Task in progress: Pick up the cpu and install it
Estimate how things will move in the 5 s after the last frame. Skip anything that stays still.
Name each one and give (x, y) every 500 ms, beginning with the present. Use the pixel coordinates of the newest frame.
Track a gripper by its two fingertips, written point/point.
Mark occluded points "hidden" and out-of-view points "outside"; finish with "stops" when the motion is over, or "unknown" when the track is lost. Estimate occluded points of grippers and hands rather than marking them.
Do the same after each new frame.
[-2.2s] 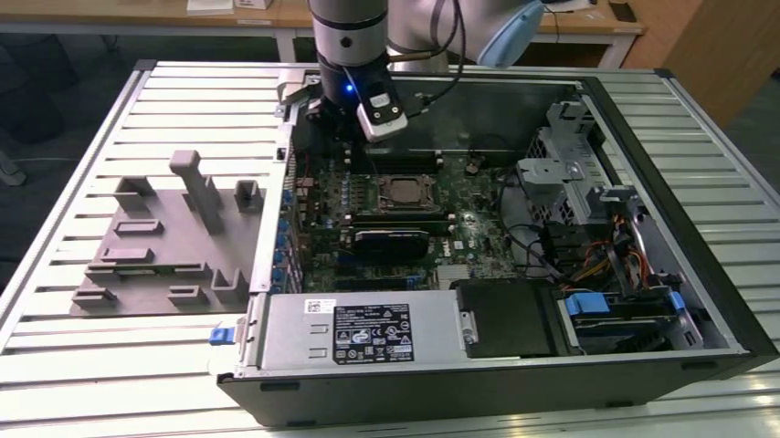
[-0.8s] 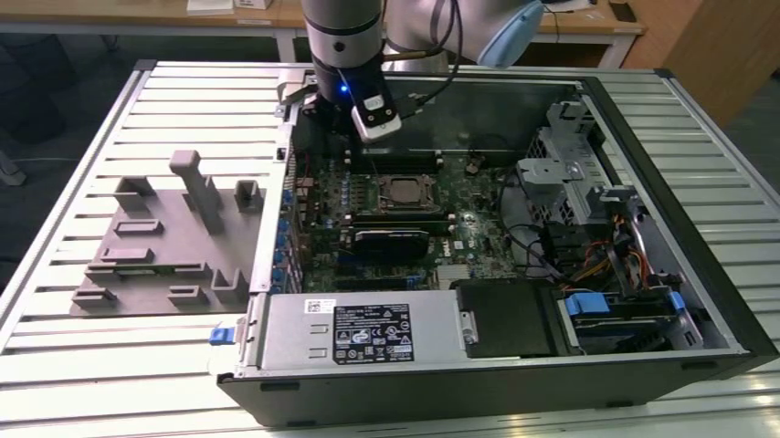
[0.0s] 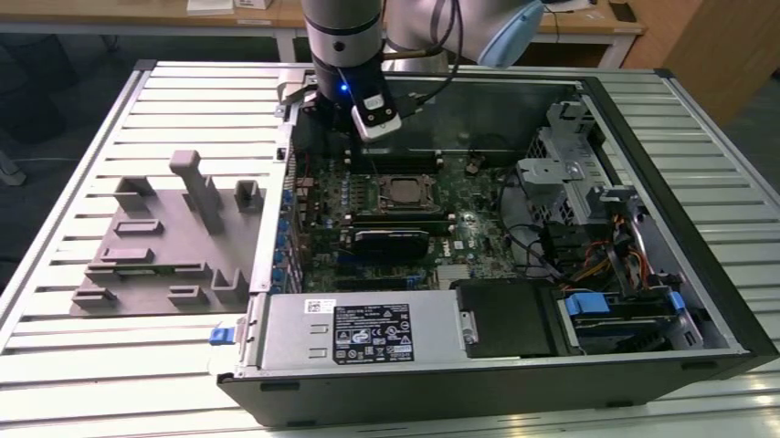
metal CPU socket lever: (373, 162) (374, 162) (379, 161) (391, 161) (395, 162) (397, 163) stops
gripper: (357, 145)/(357, 145) (360, 145)/(360, 145) (371, 145)/(371, 145) (380, 145)/(380, 145) (385, 146)/(385, 146) (386, 147)/(385, 147) (390, 150)/(389, 150) (394, 152)/(394, 152) (398, 154)/(397, 154) (399, 156)/(399, 156) (401, 160)/(400, 160)

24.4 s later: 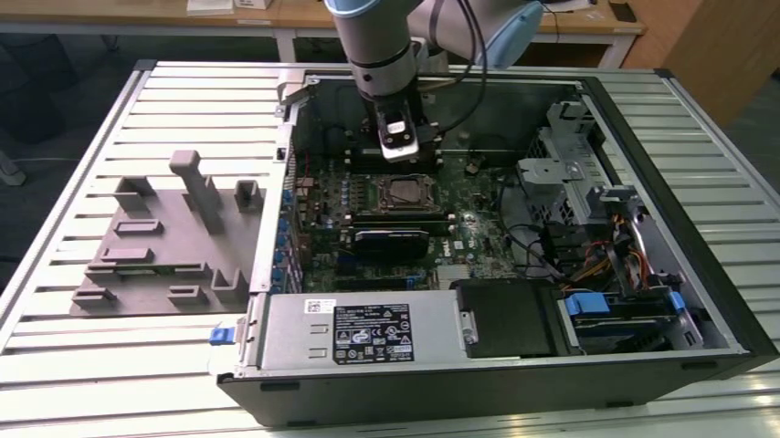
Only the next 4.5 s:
gripper: (411, 168)/(411, 168) (412, 164)/(411, 164) (412, 163)/(412, 163) (412, 164)/(412, 164) (412, 169)/(412, 169) (412, 174)/(411, 174) (409, 180)/(409, 180) (406, 184)/(406, 184) stops

